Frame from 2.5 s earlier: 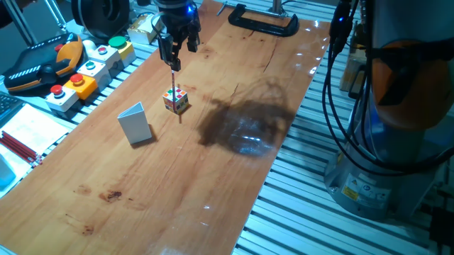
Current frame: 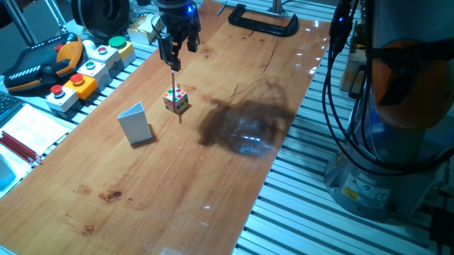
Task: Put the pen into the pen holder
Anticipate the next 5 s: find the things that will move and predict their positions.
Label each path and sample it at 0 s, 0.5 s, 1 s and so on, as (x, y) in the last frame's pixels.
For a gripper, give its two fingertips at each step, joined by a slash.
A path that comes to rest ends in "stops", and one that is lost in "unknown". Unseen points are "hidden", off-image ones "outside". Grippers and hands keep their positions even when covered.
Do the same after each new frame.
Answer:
gripper: (176, 69)/(193, 51) (176, 69)/(193, 52) (181, 68)/(190, 59) (184, 67)/(185, 66) (186, 68)/(186, 68) (191, 69)/(191, 69) (192, 72)/(192, 72) (186, 75)/(186, 75) (186, 70)/(186, 70) stops

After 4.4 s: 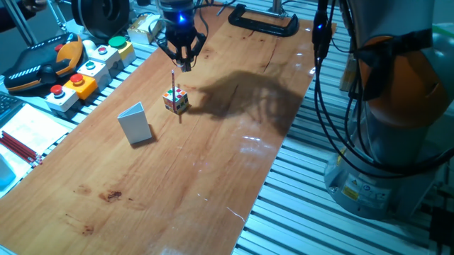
gripper: (186, 70)/(186, 70) (185, 71)/(185, 71) (185, 71)/(185, 71) (185, 71)/(185, 71) (182, 71)/(182, 71) (179, 73)/(180, 73) (177, 75)/(177, 75) (171, 76)/(181, 75) (169, 78)/(181, 76) stops

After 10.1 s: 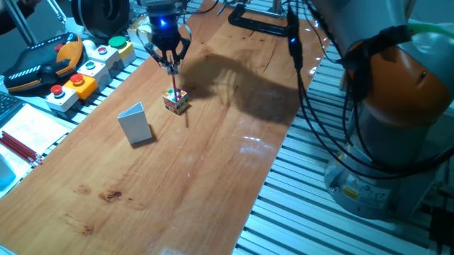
red pencil: (175, 82) (169, 86) (165, 89) (164, 90) (166, 90) (167, 89) (165, 89) (163, 87) (154, 83) (148, 83) (142, 86)
gripper: (172, 73)/(173, 73) (168, 72)/(170, 72) (167, 72)/(169, 72) (169, 72)/(171, 72) (171, 70)/(173, 70) (171, 70)/(173, 70) (171, 69)/(173, 70) (170, 69)/(172, 69) (161, 60)/(163, 61) (155, 61)/(157, 61) (149, 64)/(151, 65)

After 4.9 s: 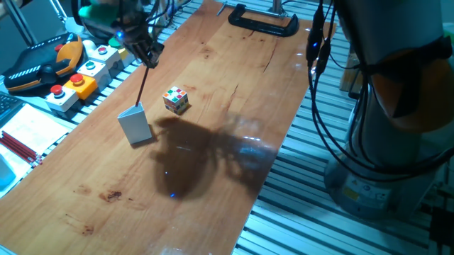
red pencil: (143, 85) (140, 89) (138, 96) (137, 102) (137, 105) (137, 107) (138, 110) (138, 113) stops
gripper: (150, 63)/(152, 64) (147, 67)/(149, 67) (145, 72)/(146, 73) (142, 78)/(144, 78) (142, 82)/(144, 83) (141, 87)/(143, 87) (142, 91)/(143, 92) (142, 95)/(143, 95) (141, 96)/(143, 96) (138, 95)/(143, 97) (138, 93)/(143, 95)

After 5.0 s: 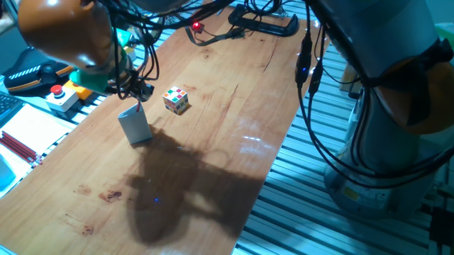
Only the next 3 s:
red pencil: (137, 114) (138, 110) (138, 105) stops
gripper: (138, 93)/(143, 95) (142, 89)/(143, 89) (147, 81)/(147, 81) (153, 73)/(153, 73) (156, 70)/(156, 70) (158, 69)/(158, 69) (160, 68)/(160, 68)

